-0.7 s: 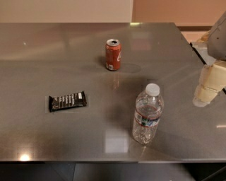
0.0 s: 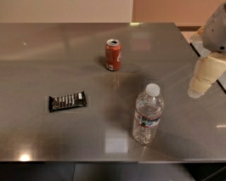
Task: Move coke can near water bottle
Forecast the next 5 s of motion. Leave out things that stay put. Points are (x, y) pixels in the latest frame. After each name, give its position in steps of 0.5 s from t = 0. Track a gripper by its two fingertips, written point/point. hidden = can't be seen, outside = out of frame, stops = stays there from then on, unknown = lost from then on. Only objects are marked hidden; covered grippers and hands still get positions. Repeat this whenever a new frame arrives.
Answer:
red coke can: (113, 55) (113, 55) (113, 55) (113, 55) (113, 55) (113, 55) (113, 55) (112, 56) (114, 55) (119, 53) (128, 57)
robot gripper: (193, 94)/(192, 38) (179, 76)/(181, 29) (163, 64)/(170, 24) (146, 62)/(156, 27) (131, 62)/(143, 30) (118, 62)/(130, 34) (105, 63)/(118, 37) (101, 60)/(109, 43) (104, 56)/(108, 44) (109, 52)/(113, 41) (119, 57)/(121, 44)

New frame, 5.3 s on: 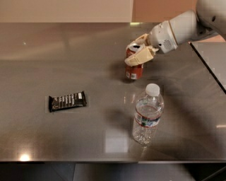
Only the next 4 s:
red coke can: (135, 62) (146, 68) (155, 73) (164, 81) (171, 90) (169, 98) (166, 104) (164, 105) (163, 103)
robot gripper: (127, 62)/(127, 48) (139, 69)/(138, 55) (149, 74)/(147, 59) (157, 83)/(155, 67) (164, 94)/(160, 76) (163, 103)/(157, 81) (163, 111)/(154, 86) (162, 113)/(153, 86) (162, 111)/(151, 84)

